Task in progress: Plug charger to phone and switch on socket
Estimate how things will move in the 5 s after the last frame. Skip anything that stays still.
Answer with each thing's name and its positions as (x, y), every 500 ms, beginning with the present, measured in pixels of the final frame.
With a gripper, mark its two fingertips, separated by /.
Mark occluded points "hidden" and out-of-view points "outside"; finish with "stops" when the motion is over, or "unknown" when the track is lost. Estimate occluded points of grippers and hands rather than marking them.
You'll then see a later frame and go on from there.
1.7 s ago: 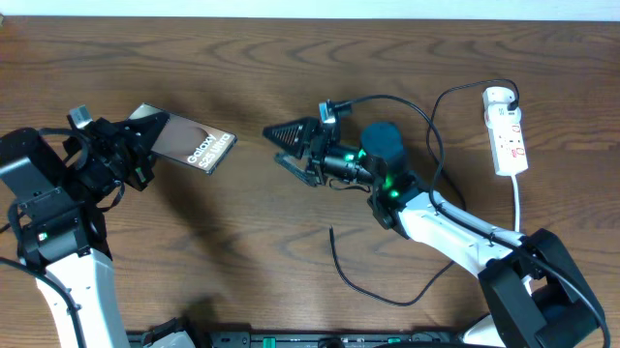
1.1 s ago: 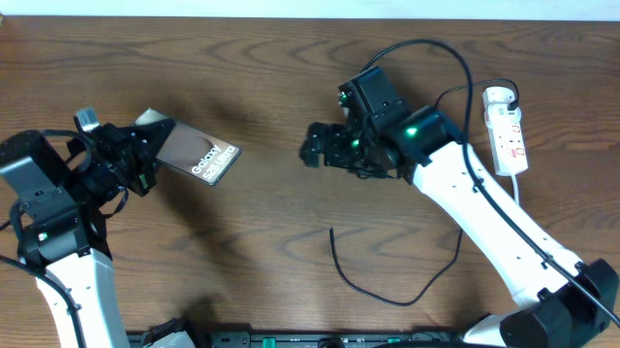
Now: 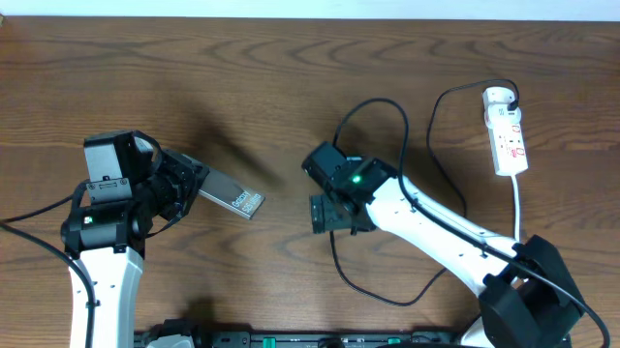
black charger cable: (430, 197) (430, 197) (430, 197) (430, 197) (430, 197) (430, 197) (430, 197) (428, 192) (426, 187) (424, 182) (417, 184)
robot's right gripper: (322, 220)/(368, 217) (323, 247)/(365, 245) (321, 244)/(359, 244) (325, 243)/(354, 243) (326, 246)/(348, 247) (328, 244)/(339, 245) (328, 244)/(336, 244) (331, 244)/(331, 244) (342, 243)/(342, 243) (314, 188)/(314, 188) (305, 212)/(305, 212)

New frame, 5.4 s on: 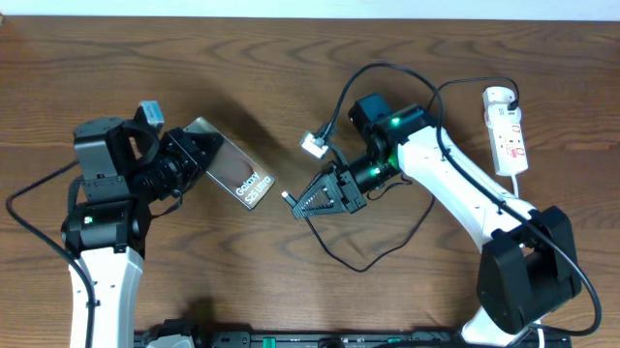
Galaxy smartphone: (227, 162) (237, 149) (233, 148) (229, 140) (228, 126) (224, 111) (219, 110) stops
black charger cable: (409, 180) (409, 178) (407, 177) (405, 173) (402, 171) (397, 164) (396, 163) stops
robot's left gripper: (220, 139)/(220, 137) (236, 120)/(237, 120) (233, 118)/(233, 118) (234, 110)/(235, 110) (233, 101)/(234, 101) (226, 83)/(226, 83) (226, 83)/(226, 83) (217, 81)/(217, 80) stops
robot's right gripper: (295, 212)/(295, 212) (296, 208)/(296, 208) (295, 206)/(295, 206) (290, 201)/(290, 201) (283, 196)/(283, 196) (277, 184)/(277, 184) (276, 181)/(276, 181) (273, 175)/(273, 175) stops

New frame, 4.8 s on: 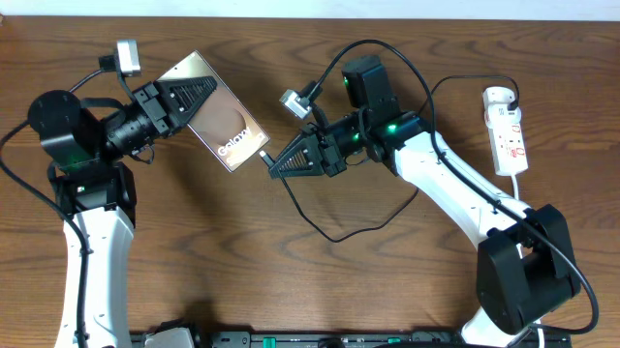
Galaxy smartphone: (213, 110) (216, 109) (220, 108) (223, 106) (223, 106) (225, 106) (228, 105) (228, 106) (228, 108) (228, 113) (229, 116)
robot's left gripper: (214, 83)/(214, 82) (221, 81)/(222, 80) (221, 80)/(222, 80) (224, 79)/(224, 79) (224, 78)/(225, 78) (226, 78)/(226, 78) (229, 77)/(229, 77) (232, 79)/(232, 79) (233, 81)/(234, 81) (236, 87)/(236, 87) (238, 92)/(238, 92)

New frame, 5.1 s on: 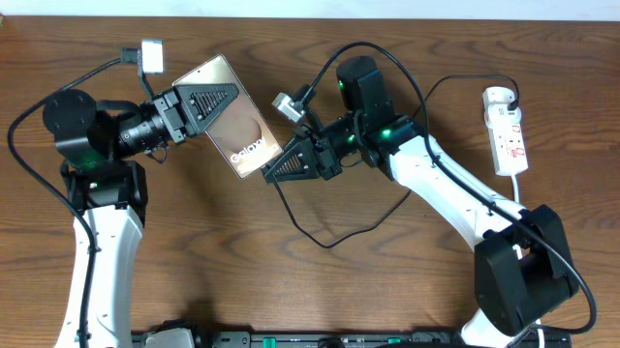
Galaxy smartphone: (229, 116) (239, 134) (219, 130) (187, 118) (179, 142) (188, 189) (203, 209) (222, 212) (242, 214) (249, 215) (252, 216)
black charger cable: (391, 163) (393, 172) (389, 170) (382, 163) (381, 170) (383, 187) (388, 196) (393, 200) (399, 204) (402, 205) (404, 205)
robot's left gripper: (238, 91)/(238, 92) (250, 108)/(250, 108) (222, 101)/(222, 101) (175, 92)/(175, 91) (173, 139)/(174, 138) (180, 183)/(181, 182) (206, 188)/(207, 187) (233, 192)/(234, 192) (246, 198)/(247, 198) (244, 200)/(250, 196) (240, 207)/(253, 198)
robot's right gripper: (267, 176)/(267, 176) (273, 178)/(263, 167) (275, 181)/(262, 165) (277, 177)/(265, 163) (280, 167)/(271, 155) (284, 155)/(302, 155) (359, 144)/(395, 151) (397, 133)/(444, 134) (403, 139)/(451, 139) stops

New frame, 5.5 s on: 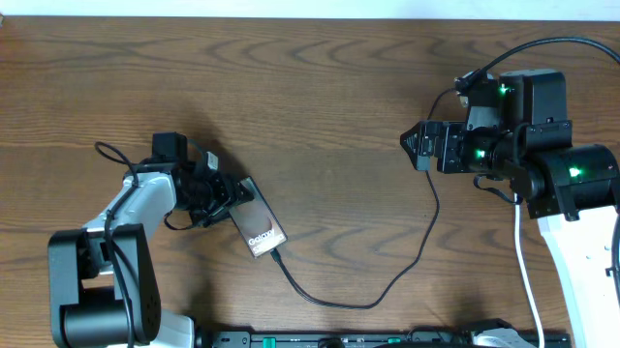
robot's left gripper: (232, 213)/(252, 198) (224, 216)/(246, 198) (204, 191)/(235, 173) (191, 183)/(231, 170) (191, 186)/(232, 175) stops
robot's right gripper: (403, 139)/(452, 140) (404, 141)/(452, 142) (428, 132)/(483, 139) (533, 92)/(585, 116) (536, 109)/(572, 130) (517, 122)/(548, 136) (493, 124)/(521, 134) (491, 119)/(520, 127) (484, 115)/(514, 122) (484, 114)/(514, 122) (486, 120)/(519, 128)

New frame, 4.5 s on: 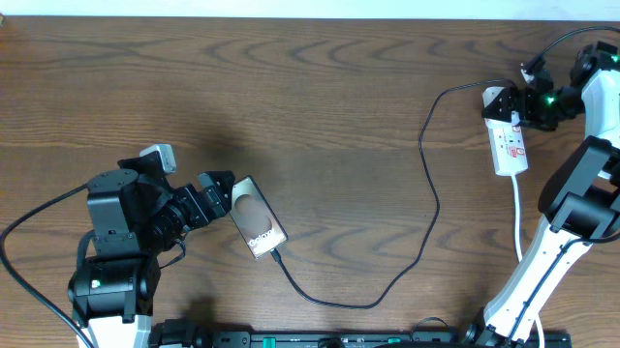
robot's right gripper: (484, 114)/(514, 122) (486, 120)/(519, 128) (483, 115)/(514, 124) (483, 115)/(513, 124) (484, 116)/(515, 123) (485, 118)/(517, 126) (484, 119)/(516, 128) (484, 117)/(514, 127) (483, 118)/(513, 127) (487, 120)/(513, 128) (521, 87)/(565, 100)

